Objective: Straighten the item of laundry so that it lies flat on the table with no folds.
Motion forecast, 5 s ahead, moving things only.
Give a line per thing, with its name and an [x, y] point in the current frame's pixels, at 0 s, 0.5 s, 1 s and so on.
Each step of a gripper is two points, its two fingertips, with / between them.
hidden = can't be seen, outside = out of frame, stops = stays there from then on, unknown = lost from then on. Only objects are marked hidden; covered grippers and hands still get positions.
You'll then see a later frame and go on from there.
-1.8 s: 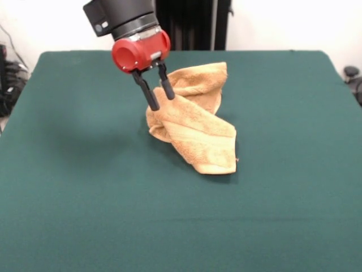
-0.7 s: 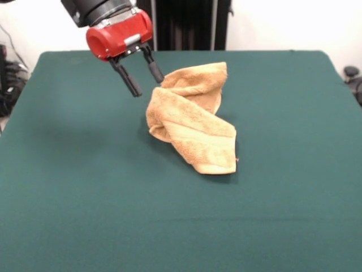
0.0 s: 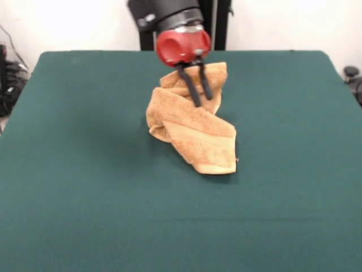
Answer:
gripper: [222, 99]/[214, 104] [227, 101]/[220, 106] [184, 108]/[170, 113] [169, 110]/[154, 116] [183, 109]/[170, 116] [205, 108]/[192, 112] [191, 107]/[176, 111] [183, 109]/[167, 112] [180, 112]/[163, 116] [205, 112]/[187, 118] [232, 111]/[216, 118]

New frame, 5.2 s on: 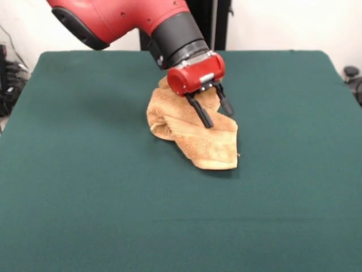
gripper: [234, 115]/[218, 124] [217, 81]/[203, 94] [205, 45]/[189, 56] [194, 40]/[179, 48] [205, 48]/[192, 55] [209, 52]/[196, 59] [219, 58]/[206, 63] [227, 59]/[216, 65] [225, 60]/[213, 66] [221, 56]/[209, 64] [230, 49]/[219, 60]

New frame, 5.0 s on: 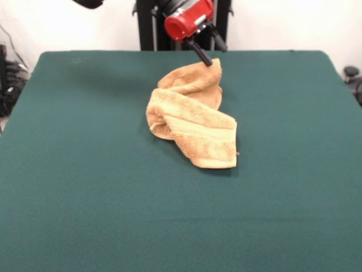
gripper: [229, 49]/[218, 60] [235, 48]/[224, 59] [240, 34]/[230, 48] [241, 29]/[234, 41] [243, 33]/[237, 46] [220, 46]/[213, 57] [161, 54]/[153, 60] [130, 62]/[126, 63] [136, 62]/[134, 58] [122, 75]/[119, 73] [154, 77]/[149, 75]

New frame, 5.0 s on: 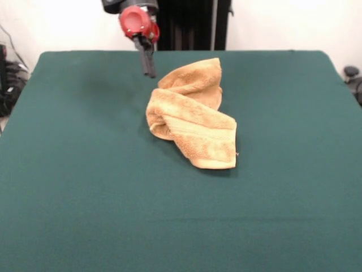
gripper: [155, 77]/[150, 75] [156, 73]/[151, 70] [149, 66]/[144, 63] [147, 64]/[142, 61] [158, 69]/[153, 67] [163, 69]/[158, 68] [159, 63]/[153, 60] [154, 60]/[148, 57] [144, 50]/[137, 45] [141, 45]/[133, 39] [159, 21]/[151, 13]

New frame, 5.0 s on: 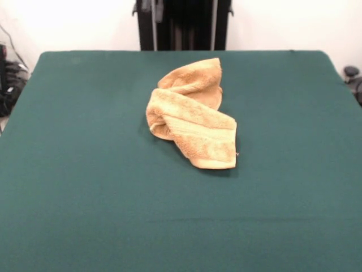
gripper: [162, 21]/[153, 13] [202, 27]/[194, 19] [211, 31]/[201, 25] [214, 30]/[203, 27] [217, 27]/[206, 25] [220, 24]/[207, 23] [219, 30]/[204, 30] [216, 37]/[200, 38] [209, 45]/[192, 44] [204, 60]/[187, 61] [190, 84]/[172, 89]

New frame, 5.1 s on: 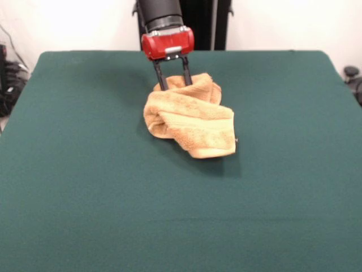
orange towel: [191, 116] [192, 120] [192, 119] [191, 119] [189, 116] [185, 112] [185, 113] [180, 109] [169, 105] [149, 112] [135, 126]
gripper: [196, 90]/[178, 94] [193, 89]/[175, 93] [192, 90]/[174, 93] [186, 93]/[168, 96] [184, 96]/[166, 100] [185, 96]/[167, 99] [177, 94]/[159, 98] [157, 93]/[138, 95] [128, 87]/[107, 89] [113, 91]/[90, 92] [115, 93]/[91, 93]

